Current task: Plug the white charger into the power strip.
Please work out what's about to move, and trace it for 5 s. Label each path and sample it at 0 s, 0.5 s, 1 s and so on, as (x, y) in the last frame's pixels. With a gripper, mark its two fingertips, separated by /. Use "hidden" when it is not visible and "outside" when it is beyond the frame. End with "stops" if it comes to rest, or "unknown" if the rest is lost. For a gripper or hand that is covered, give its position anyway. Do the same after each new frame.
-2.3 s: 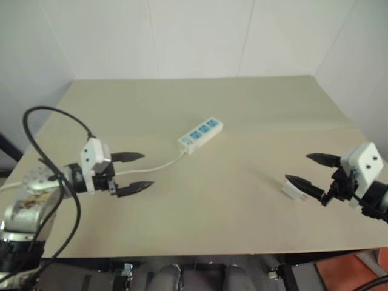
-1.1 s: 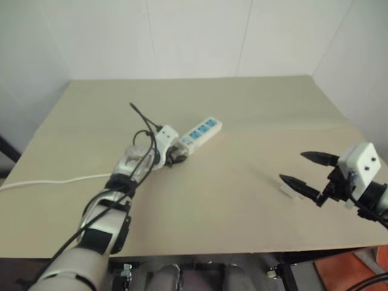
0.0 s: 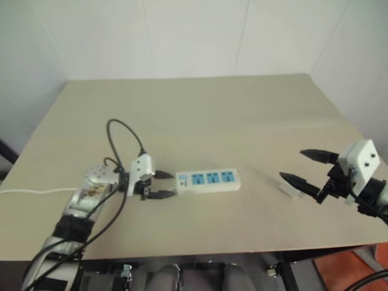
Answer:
white power strip with blue sockets: (208, 181) (208, 181) (208, 181) (208, 181) (207, 181) (217, 190) (219, 192) (219, 192) (219, 193) stops
white charger: (291, 189) (291, 189) (291, 189) (291, 188) (290, 187) (294, 189) (295, 190) (295, 190) (294, 191) (265, 168) (229, 154)
left gripper: (175, 177)/(176, 193) (179, 174)/(181, 197) (189, 170)/(193, 194) (190, 171)/(195, 193) (188, 171)/(193, 192) (199, 177)/(202, 199) (201, 178)/(204, 201) (201, 178)/(204, 202) (200, 179)/(203, 203) stops
right gripper: (299, 152)/(279, 173) (298, 151)/(278, 172) (296, 149)/(276, 170) (294, 147)/(274, 169) (294, 145)/(274, 168) (293, 140)/(274, 155) (291, 155)/(275, 169) (289, 172)/(276, 188) (288, 182)/(277, 194) (261, 159)/(252, 167) (226, 144)/(218, 151)

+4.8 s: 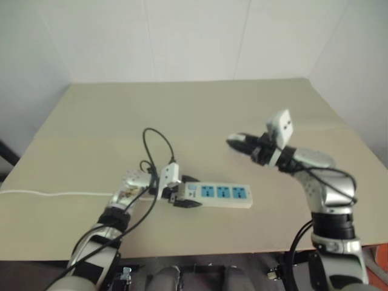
white charger: (237, 143) (216, 169) (202, 180) (203, 181) (205, 184) (209, 187) stops
left gripper: (200, 181)/(202, 204) (198, 182)/(201, 205) (197, 182)/(201, 206) (197, 183)/(201, 206) (198, 183)/(202, 206) (198, 185)/(202, 208) (197, 185)/(201, 208) (196, 185)/(200, 208) (195, 186)/(200, 211) (190, 185)/(193, 213) (173, 177)/(171, 205)
right gripper: (235, 134)/(226, 141) (213, 159)/(206, 167) (199, 170)/(193, 180) (200, 171)/(194, 181) (202, 174)/(196, 185) (205, 177)/(200, 189) (203, 177)/(198, 189) (202, 178)/(198, 190) (201, 178)/(198, 196) (211, 176)/(210, 200) (255, 175)/(251, 201)

